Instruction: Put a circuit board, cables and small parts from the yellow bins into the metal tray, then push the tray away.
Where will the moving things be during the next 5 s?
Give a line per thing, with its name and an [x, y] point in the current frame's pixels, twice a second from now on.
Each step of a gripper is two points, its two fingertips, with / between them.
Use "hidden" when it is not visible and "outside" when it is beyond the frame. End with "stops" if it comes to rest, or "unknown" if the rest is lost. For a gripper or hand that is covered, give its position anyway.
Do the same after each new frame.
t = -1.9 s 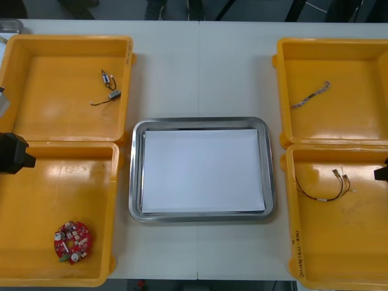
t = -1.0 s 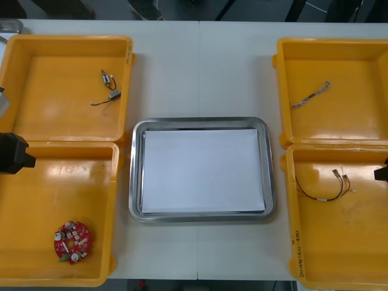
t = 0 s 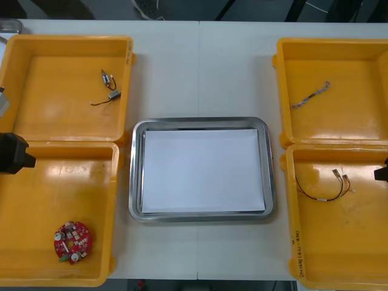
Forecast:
robot's left gripper: [31, 164]/[7, 165] [31, 164]/[7, 165] [31, 164]/[7, 165] [31, 164]/[7, 165] [31, 164]/[7, 165] [31, 166]/[7, 167] [32, 170]/[8, 171] [32, 189]/[8, 191] [41, 201]/[19, 207] [46, 213]/[26, 221] [49, 221]/[31, 232]
robot's right gripper: [376, 176]/outside [376, 176]/outside [376, 176]/outside [376, 176]/outside [376, 176]/outside [376, 177]/outside [378, 176]/outside [376, 171]/outside [369, 172]/outside [345, 179]/[364, 192] [330, 190]/[346, 208]

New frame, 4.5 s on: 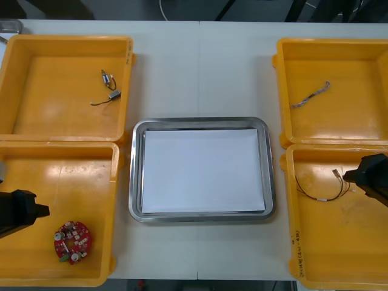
red round circuit board: [73, 242] [73, 242] [73, 242] [73, 242] [73, 242] [73, 242] [72, 242] [71, 242] [68, 238] [65, 222] [78, 203]
red and black cable: [326, 189] [326, 189] [326, 189] [326, 189] [326, 189] [326, 189] [326, 189] [326, 189] [325, 189] [326, 189] [336, 186]
robot's left gripper: [46, 213]/[26, 221] [49, 221]/[31, 232] [58, 229]/[40, 240] [58, 229]/[41, 241] [61, 233]/[44, 245] [62, 235]/[45, 247] [63, 233]/[49, 243] [60, 234]/[55, 237] [60, 232]/[55, 236] [52, 215]/[46, 218] [62, 179]/[56, 181]
robot's right gripper: [345, 179]/[364, 192] [330, 190]/[346, 208] [324, 197]/[338, 217] [325, 188]/[335, 208] [319, 185]/[326, 205] [314, 183]/[319, 203] [312, 193]/[318, 212] [312, 192]/[317, 212] [309, 199]/[312, 206] [311, 202]/[311, 202] [336, 207]/[337, 208]

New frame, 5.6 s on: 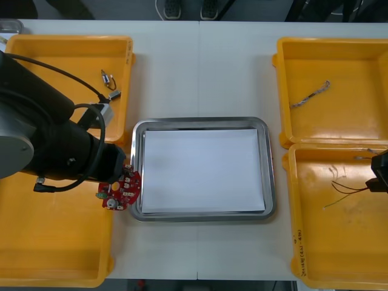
red round circuit board: [119, 187] [144, 187] [163, 187] [166, 187] stops
red and black cable: [361, 179] [373, 164] [384, 154] [380, 152] [380, 150] [370, 148] [320, 149] [271, 152] [247, 155] [241, 164] [239, 175]
robot's left gripper: [118, 173]/[112, 172] [146, 174]/[140, 173] [164, 175]/[159, 174] [168, 176]/[163, 174] [175, 177]/[158, 173] [160, 152]/[141, 150] [136, 127]/[116, 128] [99, 108]/[79, 112] [94, 87]/[75, 90] [99, 66]/[81, 71] [100, 60]/[82, 65]
robot's right gripper: [369, 186]/[369, 186] outside outside outside outside outside [339, 153]/[339, 153] [283, 150]/[284, 150] [257, 148]/[257, 147] [252, 155]/[252, 154] [247, 166]/[247, 166]

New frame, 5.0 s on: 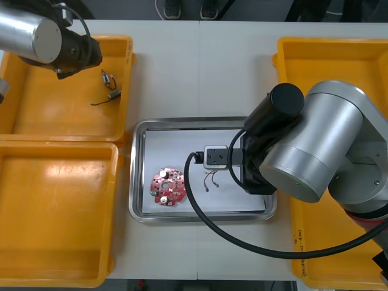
red and black cable: [239, 175] [235, 179] [230, 183] [230, 185] [228, 185] stops
small metal solenoid with wire: [108, 80] hidden hidden hidden hidden hidden [99, 77] [94, 76] [94, 78] [99, 84] [112, 95]
robot's left gripper: [100, 60]/[82, 65] [104, 67]/[88, 71] [114, 78]/[97, 81] [116, 78]/[100, 81] [111, 78]/[106, 79] [110, 81]/[105, 82] [104, 76]/[99, 77] [98, 75]/[92, 76] [99, 77]/[93, 78] [107, 83]/[100, 83] [121, 93]/[114, 93]
robot's right gripper: [247, 166]/[247, 166] [248, 174]/[248, 173] [238, 177]/[238, 177] [241, 182]/[241, 181] [236, 181]/[236, 181] [233, 185]/[233, 184] [231, 194]/[233, 174] [232, 194]/[234, 174] [238, 172]/[242, 150] [267, 135]/[275, 113] [300, 96]/[313, 75]

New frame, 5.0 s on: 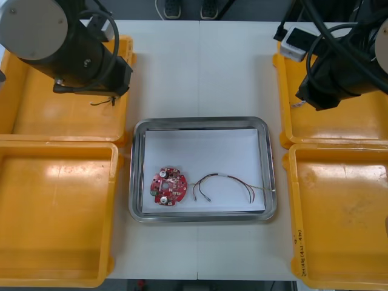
small metal solenoid with wire: [112, 95] [147, 126] [157, 145] [158, 148] [158, 150] stops
robot's left gripper: [121, 93]/[114, 93] [156, 124]/[149, 123] [164, 144]/[158, 143] [166, 150]/[160, 149] [165, 149]/[160, 149] [172, 150]/[154, 148] [171, 135]/[152, 135] [142, 112]/[123, 108] [120, 95]/[101, 92] [98, 93]/[82, 86] [97, 86]/[84, 76]
robot's right gripper: [300, 96]/[313, 75] [326, 80]/[343, 65] [336, 81]/[357, 74] [330, 73]/[353, 77] [332, 66]/[353, 76] [328, 62]/[346, 73] [314, 70]/[329, 82] [308, 80]/[321, 93] [304, 83]/[317, 96] [300, 93]/[312, 106] [301, 96]/[312, 109]

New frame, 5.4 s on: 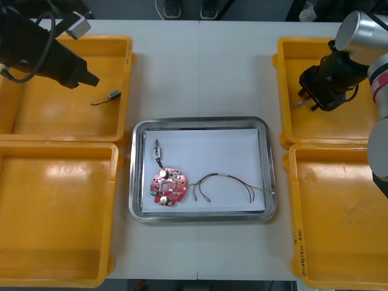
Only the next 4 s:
grey twisted cable: [309, 97] [311, 96] [313, 94] [327, 85] [338, 69] [321, 64] [290, 82] [267, 105] [244, 130]
robot's left gripper: [98, 83]/[86, 75] [99, 87]/[88, 77] [104, 94]/[93, 85] [111, 99]/[100, 88] [119, 101]/[107, 91] [122, 100]/[110, 91] [120, 98]/[115, 95] [119, 97]/[117, 96] [111, 96]/[109, 95]
robot's right gripper: [300, 97]/[311, 110] [304, 104]/[304, 104] [312, 100]/[312, 100] [329, 90]/[329, 90] [344, 66]/[345, 66] [328, 63]/[328, 64] [292, 84]/[293, 83] [268, 107]/[268, 107] [244, 127]/[244, 127]

